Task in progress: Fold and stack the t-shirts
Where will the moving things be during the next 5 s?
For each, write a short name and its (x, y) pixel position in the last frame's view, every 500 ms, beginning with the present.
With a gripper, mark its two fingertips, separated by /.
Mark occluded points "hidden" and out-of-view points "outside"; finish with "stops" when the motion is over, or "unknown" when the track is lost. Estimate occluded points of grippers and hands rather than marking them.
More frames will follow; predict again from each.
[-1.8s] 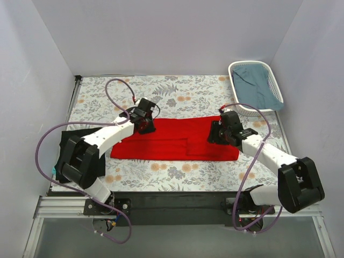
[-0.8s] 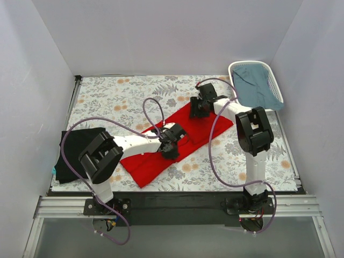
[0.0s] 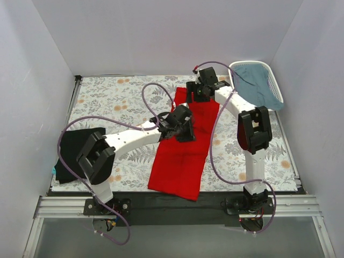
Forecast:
red t-shirt: (185, 144) (185, 144) (189, 137) (192, 132) stops
robot's left gripper: (192, 141)/(196, 140) (179, 170)/(182, 171) (192, 166)/(195, 167) (196, 161)/(201, 161) (176, 145)/(179, 144) (170, 163)/(172, 162) (166, 166)/(170, 166) (164, 179)/(169, 179) (169, 177)/(174, 176) (170, 180)/(172, 180) (164, 182)/(165, 182)
robot's right gripper: (186, 102)/(197, 101) (195, 121)/(206, 121) (190, 103)/(201, 103) (189, 100)/(200, 99) (196, 83)/(209, 83) (205, 140)/(218, 141) (211, 166)/(219, 167) (213, 178)/(220, 179) (213, 179)/(218, 180) (214, 182)/(214, 182) (211, 188)/(211, 188)

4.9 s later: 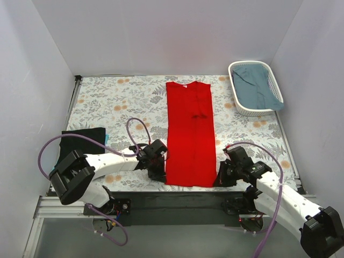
red t-shirt: (190, 135) (190, 131) (189, 127) (190, 122) (190, 121) stops
robot's left gripper: (165, 181)/(166, 181) (163, 183)/(164, 182) (174, 146)/(176, 146) (173, 127)/(174, 126) (173, 122)/(174, 122) (171, 120)/(172, 120) (164, 121)/(171, 116) (170, 121)/(171, 120) (174, 119)/(175, 119) stops
robot's right gripper: (214, 185)/(214, 185) (209, 183)/(209, 183) (205, 152)/(205, 152) (207, 134)/(207, 134) (208, 129)/(208, 129) (208, 127)/(208, 127) (205, 122)/(215, 124) (198, 121)/(204, 122) (197, 119)/(201, 120) (202, 117)/(206, 118) (204, 109)/(210, 110)

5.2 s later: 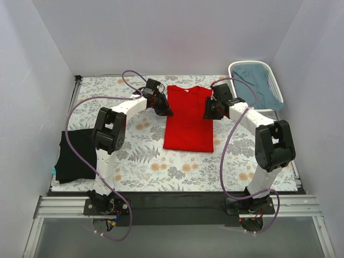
red t-shirt: (189, 119) (189, 119) (189, 119) (189, 119) (189, 119) (189, 119) (189, 118) (189, 118) (188, 120) (182, 140) (181, 141)
robot's left gripper: (172, 115)/(174, 114) (181, 130)/(182, 130) (186, 138)/(188, 138) (183, 143)/(184, 143) (180, 123)/(181, 123) (172, 123)/(173, 122) (171, 120)/(172, 120) (175, 111)/(176, 110) (171, 120)/(172, 119) (159, 140)/(160, 140) (150, 109)/(152, 108)
robot's right gripper: (204, 117)/(209, 118) (207, 120)/(211, 121) (209, 118)/(209, 118) (210, 119)/(210, 119) (210, 113)/(216, 114) (204, 118)/(209, 119) (205, 121)/(211, 121) (205, 116)/(212, 117) (203, 120)/(209, 121) (199, 140)/(205, 140) (191, 131)/(199, 130)

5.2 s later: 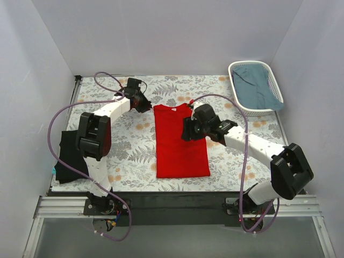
robot's left gripper: (150, 109)/(152, 108) (153, 112)/(155, 110) (154, 112)/(156, 111) (156, 108)/(157, 107) (156, 105)/(158, 103) (158, 101)/(161, 99) (147, 91)/(151, 87) (158, 135)/(161, 133) (162, 142)/(164, 141) (162, 145)/(164, 143) (153, 140)/(162, 135)
robot's right gripper: (182, 137)/(190, 135) (162, 160)/(170, 155) (158, 169)/(165, 165) (156, 170)/(163, 165) (154, 170)/(160, 165) (153, 170)/(160, 165) (159, 155)/(170, 150) (188, 158)/(192, 157) (195, 171)/(197, 171) (199, 177)/(201, 177) (200, 175)/(206, 175)

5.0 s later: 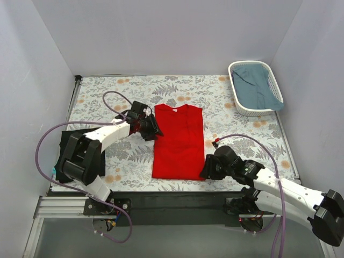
red t-shirt: (178, 142) (178, 142) (178, 142) (178, 142) (178, 142) (178, 142) (179, 145) (179, 145) (179, 137) (179, 131) (180, 127)
robot's left gripper: (157, 138)/(163, 135) (145, 165)/(153, 161) (149, 175)/(154, 172) (151, 177)/(157, 174) (152, 178)/(157, 176) (153, 178)/(157, 176) (155, 176)/(156, 176) (153, 178)/(155, 178) (159, 149)/(161, 148) (160, 125)/(161, 124) (162, 108)/(163, 107)
robot's right gripper: (200, 175)/(205, 175) (201, 177)/(206, 178) (202, 178)/(207, 179) (203, 179)/(207, 180) (202, 178)/(206, 179) (201, 177)/(204, 178) (202, 178)/(202, 178) (203, 178)/(203, 178) (203, 155)/(203, 155) (202, 131)/(202, 131) (202, 113)/(202, 113)

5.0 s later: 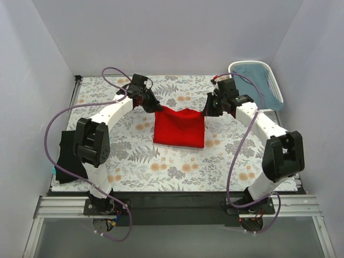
red t-shirt: (180, 127) (179, 118) (179, 118) (179, 118) (179, 127) (179, 144) stops
robot's left gripper: (162, 109)/(163, 109) (155, 105)/(164, 95) (152, 109)/(160, 102) (164, 114)/(168, 111) (164, 134)/(168, 131) (157, 146)/(162, 143) (161, 130)/(165, 128) (159, 123)/(162, 121) (153, 119)/(157, 116) (162, 145)/(163, 144) (160, 150)/(161, 150)
robot's right gripper: (202, 114)/(202, 114) (197, 98)/(204, 100) (189, 113)/(197, 113) (186, 124)/(194, 123) (187, 132)/(195, 131) (189, 148)/(197, 146) (190, 134)/(195, 135) (193, 130)/(196, 131) (198, 128)/(202, 129) (178, 141)/(182, 142) (181, 156)/(185, 156)

